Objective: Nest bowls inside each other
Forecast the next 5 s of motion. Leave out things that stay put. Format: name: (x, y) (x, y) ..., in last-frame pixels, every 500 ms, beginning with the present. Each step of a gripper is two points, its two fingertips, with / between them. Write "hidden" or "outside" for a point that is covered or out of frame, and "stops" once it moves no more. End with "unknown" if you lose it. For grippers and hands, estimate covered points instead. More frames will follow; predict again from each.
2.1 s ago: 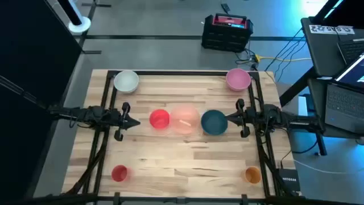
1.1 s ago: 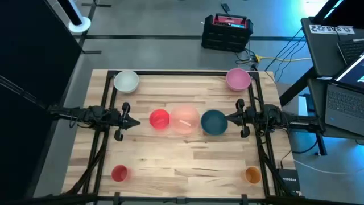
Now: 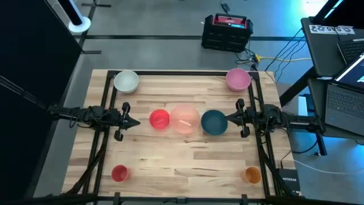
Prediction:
white bowl: (126, 82) (126, 82) (126, 82) (126, 82) (126, 82) (126, 82) (126, 82) (130, 79) (135, 75) hidden hidden
robot's left gripper: (140, 124)/(140, 124) (140, 122)/(140, 122) (140, 115)/(140, 115) (131, 93)/(132, 94) (130, 79)/(136, 83) (132, 81)/(138, 84) (134, 85)/(139, 89) (141, 87)/(142, 89) (160, 89)/(160, 89) (180, 115)/(180, 115) (179, 126)/(179, 126)
robot's right gripper: (225, 118)/(225, 118) (225, 117)/(225, 117) (225, 114)/(225, 114) (225, 109)/(225, 109) (229, 99)/(229, 99) (229, 101)/(229, 101) stops

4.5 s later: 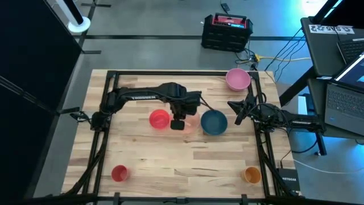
dark teal bowl: (214, 122) (214, 122) (214, 122) (214, 122) (214, 122) (214, 122) (213, 123) (202, 116) (186, 108) (182, 117) (181, 118)
robot's left gripper: (180, 115)/(180, 115) (179, 126)/(179, 126) (178, 127)/(178, 127) (178, 122)/(176, 126) (170, 90)/(170, 94) (144, 72)/(145, 76) (135, 75)/(136, 79) stops
robot's right gripper: (228, 103)/(228, 103) (228, 103)/(228, 103) (228, 103)/(228, 103) (228, 103)/(228, 103) (223, 110)/(224, 108) (216, 109)/(220, 104) (213, 115)/(216, 112) (211, 110)/(211, 110) (191, 100)/(191, 100) (183, 108)/(184, 108) (188, 102)/(191, 99)

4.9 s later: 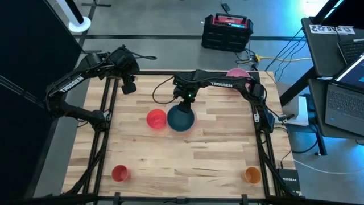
pink bowl: (238, 80) (238, 80) (238, 80) (238, 81) (237, 82) (217, 93) (197, 104) (185, 112) stops
robot's left gripper: (133, 72)/(135, 76) (132, 73)/(133, 77) (132, 73)/(133, 77) (132, 73)/(133, 77) (133, 72)/(134, 76) (132, 74)/(133, 78) (128, 76)/(129, 80) (128, 77)/(129, 80) (133, 80)/(134, 84) (144, 97)/(144, 100) (151, 106)/(151, 109)
robot's right gripper: (185, 107)/(187, 104) (205, 87)/(209, 82) (222, 85)/(227, 80) (225, 90)/(231, 86) (223, 90)/(223, 90) (205, 97)/(205, 97) (188, 110)/(188, 110) (182, 124)/(182, 124) (178, 123)/(178, 119) (177, 105)/(179, 98) (180, 97)/(183, 89)

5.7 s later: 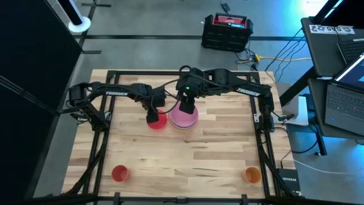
small red bowl: (157, 120) (154, 121) (167, 107) (181, 106) (184, 114) stops
robot's left gripper: (156, 110)/(156, 113) (159, 108)/(159, 110) (168, 95)/(168, 95) (182, 96)/(182, 96) (183, 105)/(183, 106) (179, 104)/(179, 108) (166, 110)/(164, 117) (137, 140)/(135, 146) (121, 158)/(119, 164) (124, 162)/(123, 168) (126, 166)/(126, 167)
robot's right gripper: (181, 96)/(184, 88) (189, 96)/(192, 88) (204, 95)/(208, 87) (205, 103)/(209, 94) (205, 106)/(210, 97) (206, 106)/(210, 97) (210, 108)/(213, 99) (212, 114)/(216, 105) (209, 118)/(212, 110) stops

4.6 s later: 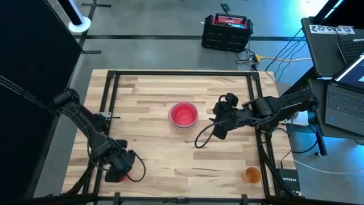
red cup: (120, 173) (122, 171) (144, 124) (152, 114) (158, 117) stops
orange cup: (252, 175) (252, 175) (252, 175) (252, 175) (252, 175) (252, 175) (252, 175) (252, 175) (252, 175) (246, 173) (235, 171)
robot's left gripper: (124, 163)/(123, 169) (126, 163)/(126, 163) (144, 129)/(144, 129) (152, 109)/(152, 109) (156, 111)/(156, 111) (158, 111)/(158, 114) (157, 105)/(157, 109) (146, 99)/(146, 104) (143, 96)/(144, 101) stops
robot's right gripper: (209, 119)/(212, 111) (210, 119)/(213, 111) (208, 114)/(212, 106) (208, 109)/(212, 102) (209, 110)/(213, 103) (210, 111)/(214, 104) (217, 125)/(220, 118) (238, 156)/(239, 148) (251, 173)/(253, 166) (256, 176)/(258, 169) (244, 172)/(245, 169)

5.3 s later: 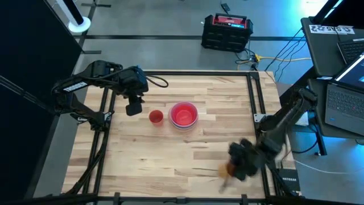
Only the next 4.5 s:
orange cup: (229, 170) (179, 110) (157, 111) (156, 117) (157, 120) stops
robot's left gripper: (143, 96)/(144, 101) (139, 93)/(140, 98) (120, 84)/(122, 89) (113, 85)/(115, 89) (115, 89)/(117, 93) (114, 89)/(115, 93) (115, 90)/(115, 91) (114, 87)/(114, 87) (110, 84)/(110, 84) (100, 85)/(100, 86)
robot's right gripper: (230, 164)/(230, 164) (185, 114)/(185, 114) (161, 104)/(161, 104) (161, 108)/(161, 108) (160, 111)/(160, 111) (160, 109)/(161, 107) (166, 102)/(166, 100) (204, 90)/(204, 90) (265, 77)/(265, 77) (255, 90)/(255, 90)

